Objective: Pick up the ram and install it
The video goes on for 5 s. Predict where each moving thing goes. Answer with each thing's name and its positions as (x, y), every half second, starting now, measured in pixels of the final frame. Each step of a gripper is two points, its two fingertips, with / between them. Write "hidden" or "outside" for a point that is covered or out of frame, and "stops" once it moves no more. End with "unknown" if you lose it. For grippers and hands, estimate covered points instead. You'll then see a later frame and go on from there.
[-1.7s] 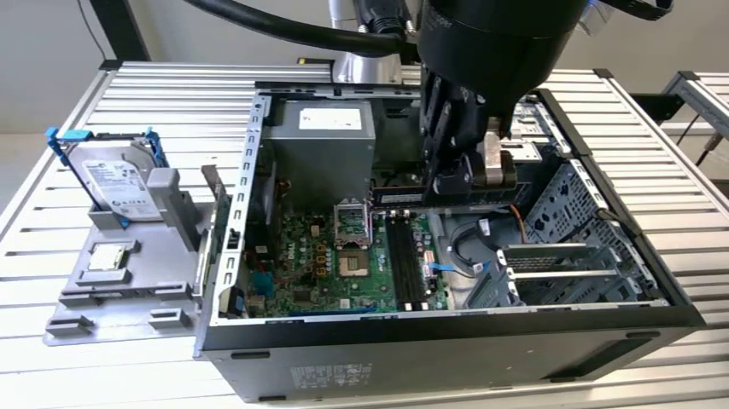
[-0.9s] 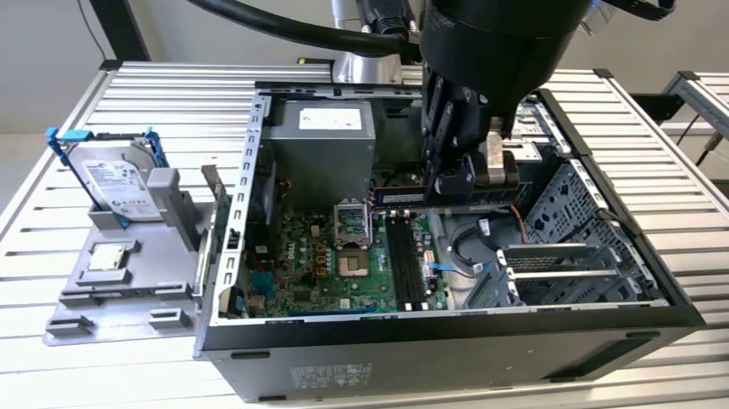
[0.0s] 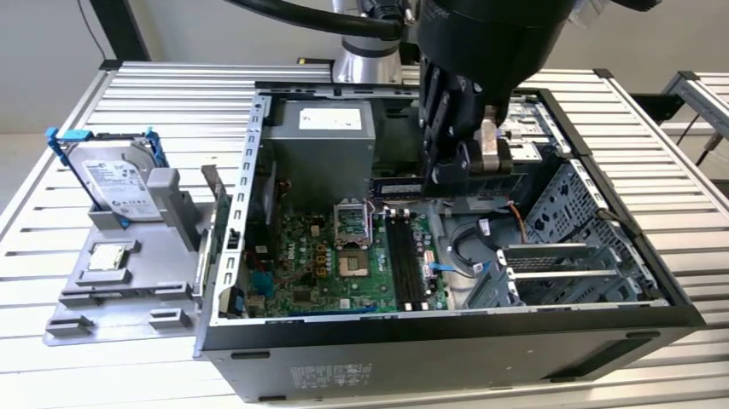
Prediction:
blue RAM stick: (448, 186) (443, 173) (439, 159) (435, 146) (430, 132) stops
gripper: (432, 189)/(432, 189) (427, 172)/(427, 172) (423, 157)/(423, 157) (419, 144)/(419, 144) (415, 132)/(415, 132) stops

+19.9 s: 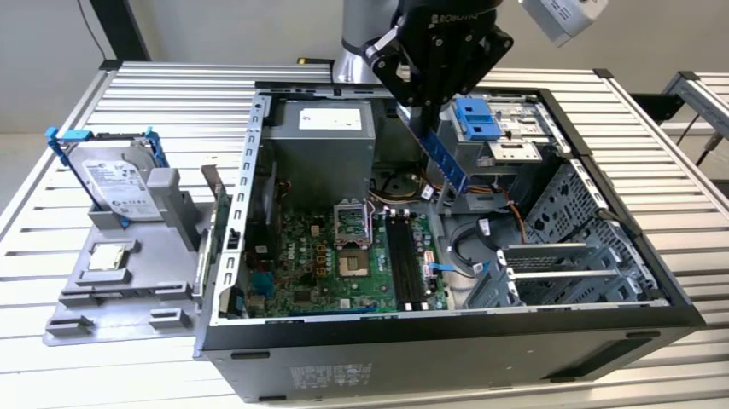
blue RAM stick: (432, 144) (430, 146) (429, 147) (429, 148) (429, 148) (431, 149) (433, 151) (433, 152) (433, 153) (436, 156) (442, 162)
gripper: (421, 130)/(421, 130) (421, 131)/(421, 131) (421, 131)/(421, 131) (421, 131)/(421, 131) (421, 131)/(421, 131) (422, 132)/(422, 132) (426, 133)/(426, 133) (426, 135)/(426, 135) (426, 135)/(426, 135) (430, 137)/(430, 137) (437, 142)/(437, 142)

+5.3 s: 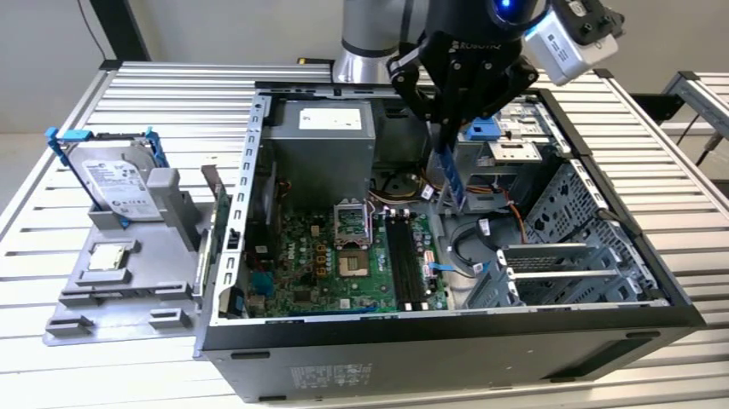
blue RAM stick: (447, 166) (449, 170) (451, 174) (452, 176) (452, 179) (452, 181) stops
gripper: (440, 146)/(440, 146) (444, 151)/(444, 151) (446, 156)/(446, 156) (448, 158)/(448, 158) (448, 158)/(448, 158) (446, 163)/(446, 163) (445, 167)/(445, 167) stops

